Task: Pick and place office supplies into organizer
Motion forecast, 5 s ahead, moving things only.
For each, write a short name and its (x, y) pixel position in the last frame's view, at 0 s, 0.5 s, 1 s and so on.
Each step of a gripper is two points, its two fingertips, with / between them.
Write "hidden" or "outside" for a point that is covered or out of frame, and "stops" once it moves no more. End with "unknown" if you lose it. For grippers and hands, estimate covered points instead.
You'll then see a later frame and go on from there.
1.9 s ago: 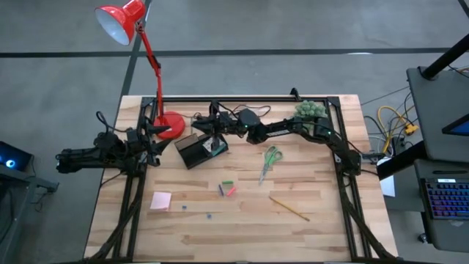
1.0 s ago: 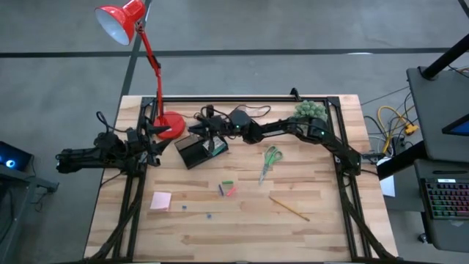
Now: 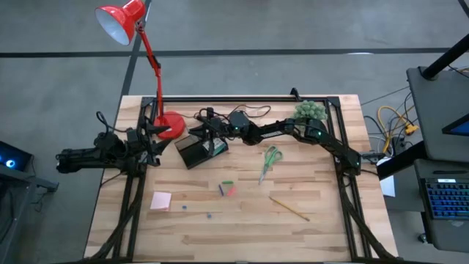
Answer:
teal pen: (192, 139) (192, 137) (192, 138) (191, 138) (190, 138) (190, 141) (189, 143) (187, 144) (184, 145) stops
robot's right gripper: (188, 131)/(188, 131) (188, 128)/(188, 128) (188, 131)/(188, 131) (187, 130)/(187, 130) (187, 131)/(187, 131) (188, 135)/(188, 135) stops

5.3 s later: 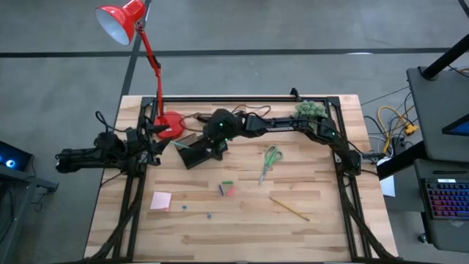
robot's right gripper: (199, 148)/(199, 145) (215, 161)/(215, 158) (242, 165)/(242, 162) (268, 182)/(270, 177) (279, 204)/(280, 197) (281, 209)/(283, 202) (281, 206)/(283, 199) (282, 203)/(283, 199) (283, 201)/(283, 201) (281, 201)/(281, 201) (279, 197)/(279, 197)

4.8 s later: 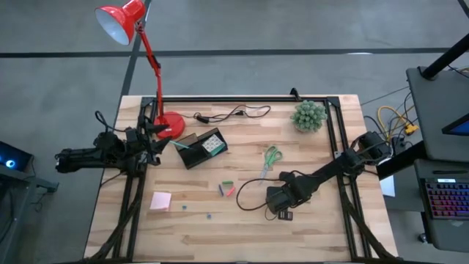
yellow pencil: (287, 201) hidden hidden hidden (228, 158) (216, 149) (208, 143) (200, 140) (193, 137) stops
robot's right gripper: (280, 198)/(280, 198) (273, 197)/(273, 197) (256, 185)/(256, 185) (235, 172)/(235, 172) (221, 154)/(221, 154) (210, 139)/(210, 139) (195, 133)/(195, 133) (189, 124)/(189, 124) (186, 130)/(186, 130) stops

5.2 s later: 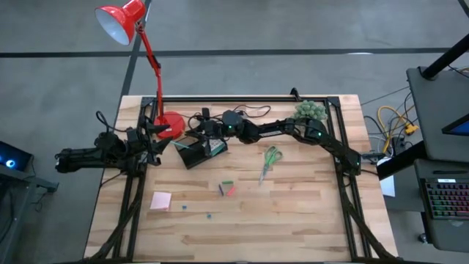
yellow pencil: (190, 138) (190, 137) (189, 138) (187, 138) (186, 141) (185, 144) (184, 145) stops
robot's right gripper: (185, 133)/(185, 133) (185, 131)/(185, 131) (186, 126)/(186, 126) (184, 132)/(184, 132) (185, 136)/(185, 136) (184, 141)/(184, 141) (183, 141)/(183, 140) (183, 141)/(183, 139) (183, 141)/(183, 139) (192, 153)/(191, 151) (219, 161)/(219, 159)

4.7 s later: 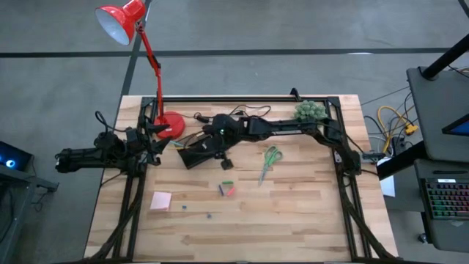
robot's right gripper: (202, 159)/(202, 157) (228, 163)/(227, 161) (243, 160)/(242, 158) (265, 156)/(265, 154) (273, 155)/(275, 149) (278, 154)/(281, 148) (278, 153)/(282, 148) (278, 154)/(283, 150) (279, 156)/(283, 153) (282, 156)/(282, 155) (277, 153)/(277, 152)

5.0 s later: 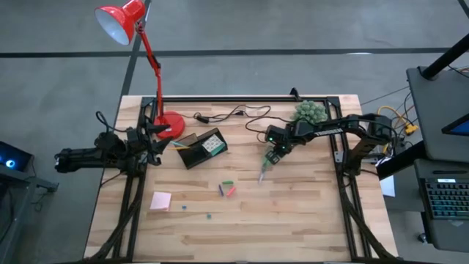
green-handled scissors: (267, 161) (259, 154) (246, 145) (233, 136) (223, 128) (207, 126) (192, 126) (190, 127) (191, 128) (190, 124) (187, 126)
robot's right gripper: (277, 153)/(277, 152) (269, 143)/(269, 143) (246, 123)/(246, 123) (233, 113)/(234, 113) (229, 114)/(229, 114) (213, 112)/(213, 111) (195, 112)/(195, 111) (193, 114)/(193, 113) (193, 114)/(193, 113) (193, 107)/(193, 107) (188, 112)/(188, 111)

